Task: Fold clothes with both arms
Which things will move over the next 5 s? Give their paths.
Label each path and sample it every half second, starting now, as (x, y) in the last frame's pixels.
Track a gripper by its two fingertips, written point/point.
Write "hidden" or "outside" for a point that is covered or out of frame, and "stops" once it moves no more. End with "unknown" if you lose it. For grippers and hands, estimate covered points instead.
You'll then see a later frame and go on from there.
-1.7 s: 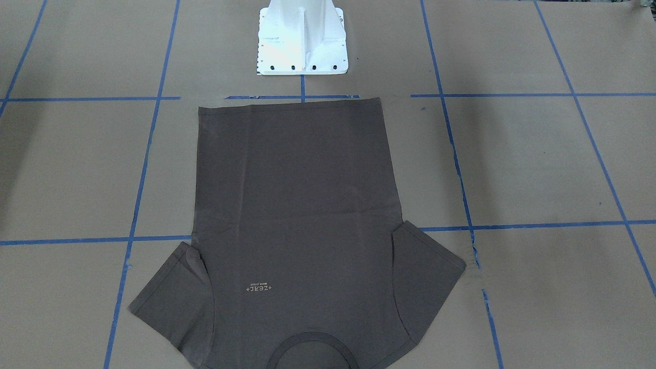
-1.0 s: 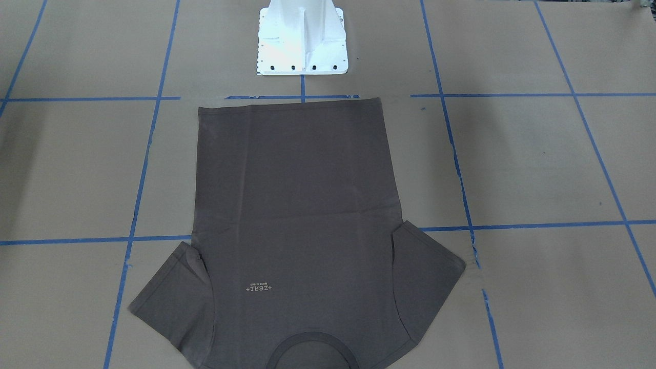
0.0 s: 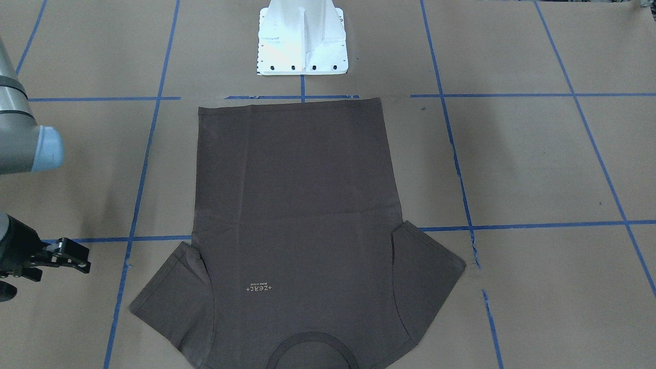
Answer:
robot's right gripper: (87, 269)/(42, 277) (138, 300)/(93, 308) (151, 304)/(109, 310) (152, 304)/(115, 310) (150, 305)/(119, 310) (146, 306)/(125, 309) (143, 310)/(142, 310) (176, 315)/(175, 315) (236, 304)/(235, 304) (257, 291)/(256, 292) (268, 287)/(249, 295)

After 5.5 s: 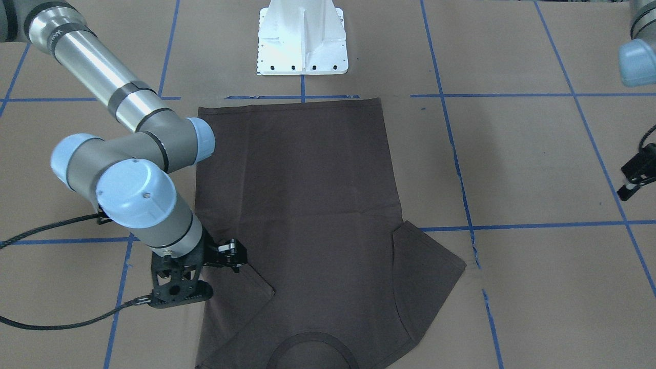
robot's left gripper: outside/(623, 198) (532, 252)/(492, 251) (487, 272)/(451, 272) (478, 270)/(443, 270) (481, 269)/(445, 269) (478, 270)/(447, 270) (476, 269)/(447, 269) (474, 268)/(445, 268) (467, 270)/(451, 269) (455, 266)/(454, 266) (409, 262)/(408, 262)
robot's right gripper: (237, 269)/(194, 278) (162, 228)/(115, 229) (163, 219)/(117, 220) (168, 220)/(123, 222) stops

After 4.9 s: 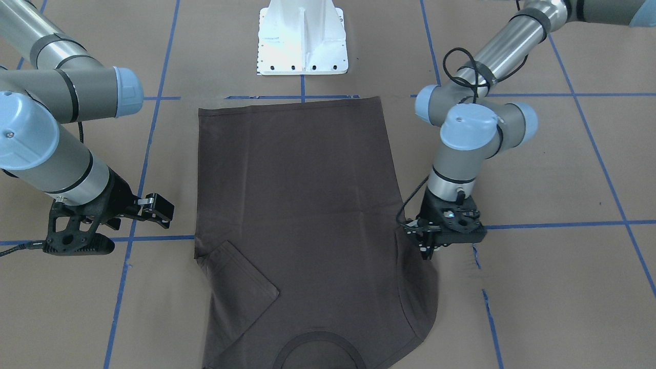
robot's left gripper: (426, 259)/(425, 259) (357, 270)/(356, 271) (342, 270)/(337, 271) (356, 240)/(320, 238) (395, 178)/(357, 173) (403, 158)/(365, 151) stops
robot's right gripper: (167, 224)/(121, 226) (166, 225)/(121, 227) (166, 226)/(121, 228) (168, 215)/(123, 218) (169, 168)/(131, 169) (190, 128)/(158, 130) (206, 117)/(174, 119) (214, 116)/(182, 117) (222, 115)/(190, 115) (218, 115)/(186, 115) (212, 117)/(191, 117)

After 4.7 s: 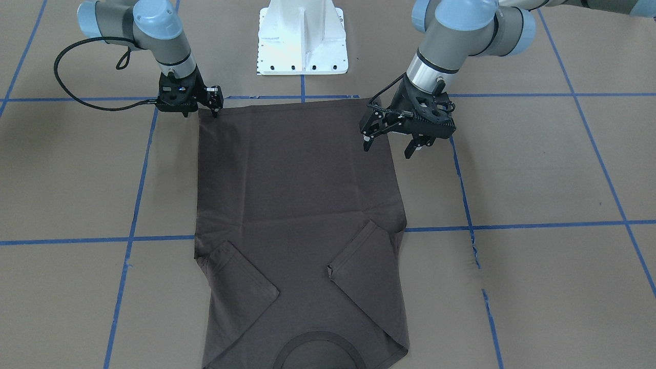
robot's left gripper: (404, 158)/(366, 150) (404, 158)/(366, 150) (405, 158)/(367, 151) (393, 129)/(360, 128) (380, 98)/(353, 105) (379, 95)/(355, 103) (381, 97)/(358, 105) (381, 98)/(361, 105) (375, 102)/(367, 105) (370, 102)/(370, 102) (373, 92)/(373, 92)
robot's right gripper: (216, 116)/(187, 115) (206, 117)/(199, 117) (205, 115)/(204, 115) (211, 110)/(210, 110) (211, 110)/(210, 110) (212, 110)/(211, 110) (213, 110)/(212, 110) (213, 110)/(212, 110) (212, 110)/(211, 110) (212, 110)/(211, 110) (208, 98)/(207, 98)

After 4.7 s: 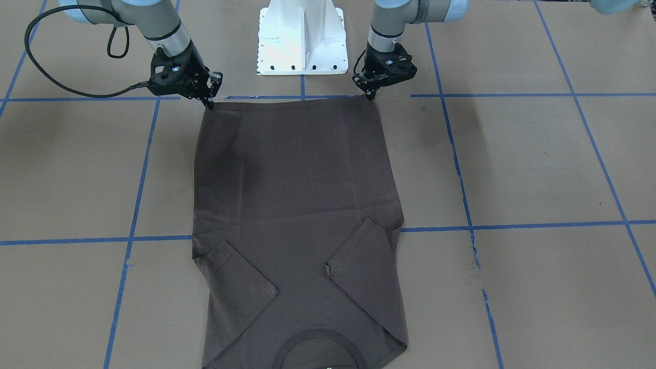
dark brown T-shirt: (298, 236) (296, 219) (294, 202) (292, 190) (293, 208) (294, 226) (295, 239) (294, 242) stops
robot's left gripper: (370, 100)/(370, 100) (374, 78)/(374, 78) (372, 50)/(372, 50) (377, 66)/(377, 66) (392, 121)/(391, 121) (409, 177)/(408, 177) (414, 225)/(414, 225) (420, 240)/(419, 241) (419, 260)/(418, 260) (421, 272)/(420, 272) (414, 272)/(411, 273)
robot's right gripper: (211, 108)/(211, 108) (207, 86)/(206, 86) (201, 51)/(200, 51) (201, 81)/(200, 82) (196, 144)/(195, 144) (190, 200)/(189, 200) (186, 243)/(184, 243) (177, 269)/(176, 269) (183, 287)/(182, 287) (183, 292)/(182, 291) (190, 288)/(188, 288)

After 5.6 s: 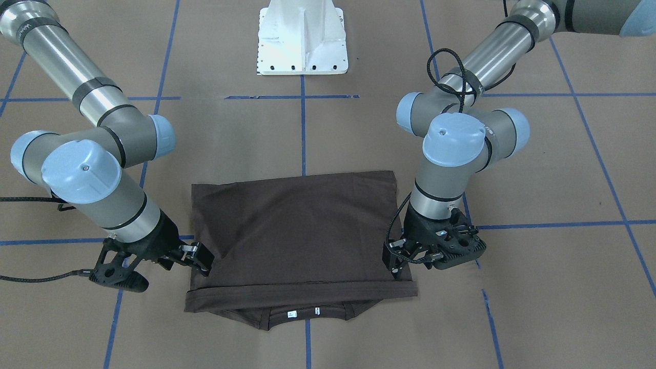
dark brown T-shirt: (296, 246) (296, 246) (296, 246) (294, 243) (279, 219) (263, 196) (251, 170) (240, 143) stops
robot's left gripper: (425, 268)/(396, 277) (426, 265)/(388, 276) (426, 264)/(389, 276) (427, 264)/(389, 275) (427, 264)/(389, 275) (423, 261)/(385, 271) (414, 246)/(378, 256) (380, 188)/(348, 196) (344, 122)/(320, 133) (343, 125)/(322, 136) (346, 132)/(326, 143)
robot's right gripper: (206, 271)/(173, 266) (205, 208)/(171, 207) (213, 192)/(182, 191) (202, 198)/(187, 197) (197, 191)/(197, 191) (199, 122)/(199, 122) (209, 52)/(207, 53) (228, 54)/(206, 59) (235, 69)/(205, 77) (240, 69)/(210, 78) (239, 71)/(209, 80)

